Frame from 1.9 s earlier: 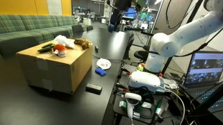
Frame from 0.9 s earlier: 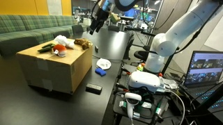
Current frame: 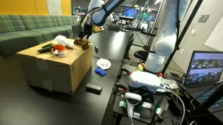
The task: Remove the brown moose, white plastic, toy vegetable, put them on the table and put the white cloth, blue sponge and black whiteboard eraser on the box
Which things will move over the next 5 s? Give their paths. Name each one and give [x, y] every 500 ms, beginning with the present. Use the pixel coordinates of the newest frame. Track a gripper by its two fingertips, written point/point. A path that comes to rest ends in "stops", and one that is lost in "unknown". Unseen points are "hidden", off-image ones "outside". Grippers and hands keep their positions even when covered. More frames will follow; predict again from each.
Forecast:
brown plush moose: [83, 43] [83, 43] [83, 43] [85, 40] [94, 39] [104, 43] [110, 51] [108, 54] [106, 56] [105, 59] [105, 59]
gripper: [87, 39]/[81, 41] [87, 42]/[81, 44] [85, 43]/[82, 44] [85, 41]/[84, 41] [94, 37]/[93, 37] [106, 43]/[105, 43] [111, 53]/[110, 53] [109, 56]/[108, 56] [107, 56]/[105, 57] [106, 53]/[100, 54] [102, 54]/[96, 55]

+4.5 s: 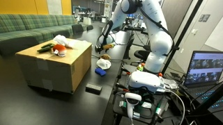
white cloth: [103, 64] [103, 64] [103, 64] [103, 64] [104, 64] [104, 64] [101, 58] [97, 49] [92, 40] [85, 34] [82, 37]
gripper: [106, 52]/[100, 54] [102, 54]/[96, 56] [104, 59]/[99, 60] [106, 63]/[101, 65] [106, 65]/[101, 67] [103, 66]/[102, 67] [101, 63]/[101, 63] [98, 51]/[98, 51] [90, 35]/[90, 35] [81, 26]/[81, 26] [78, 33]/[78, 33]

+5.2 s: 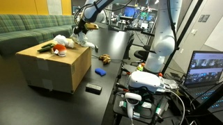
crumpled white plastic bag: [63, 42] [63, 42] [63, 42] [63, 42] [63, 42] [64, 42] [63, 42] [62, 41] [64, 36] [74, 33] [87, 39]
gripper: [79, 37]/[79, 37] [79, 40]/[77, 40] [78, 36]/[71, 36] [73, 33]/[65, 33] [70, 36]/[62, 37] [67, 41]/[59, 42] [65, 44]/[57, 45] [63, 44]/[59, 45] [62, 40]/[61, 40] [71, 35]/[70, 35] [87, 42]/[87, 42]

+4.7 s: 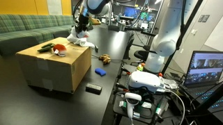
crumpled white plastic bag: [80, 33] [94, 44] [100, 58] [101, 69] [99, 74] [98, 75] stops
gripper: [79, 37]/[78, 37] [93, 47]/[92, 48] [100, 61]/[100, 62] [101, 72]/[100, 73] [98, 78]/[98, 79] [98, 75]/[96, 80] [97, 71]/[94, 76] [99, 66]/[95, 71] [100, 64]/[95, 68] [101, 66]/[96, 70] [102, 68]/[97, 71]

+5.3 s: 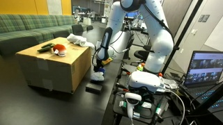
blue sponge: [100, 72] [100, 71] [101, 70] [97, 63] [94, 53] [88, 45] [79, 44] [74, 46] [72, 45] [75, 46] [75, 47]
gripper: [102, 70]/[97, 73] [101, 71]/[97, 73] [99, 71]/[98, 72] [95, 66]/[94, 67] [91, 56]/[90, 57] [82, 45]/[82, 45] [74, 47]/[73, 47] [70, 47]/[69, 48] [69, 43]/[65, 45] [69, 34]/[59, 36] [66, 36]/[56, 38]

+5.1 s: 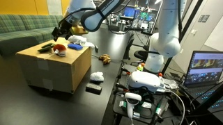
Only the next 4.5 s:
plush radish with green leaves: [54, 50] [54, 50] [54, 50] [52, 49] [50, 49] [61, 51] [76, 67] [90, 85] [87, 95] [78, 104]
gripper: [66, 39]/[55, 41] [66, 47]/[56, 48] [65, 49]/[55, 51] [60, 51]/[55, 52] [56, 50]/[54, 50] [65, 51]/[64, 51] [88, 61]/[88, 62] [98, 81]/[98, 83] [93, 94]/[93, 96] [82, 101]/[82, 104]

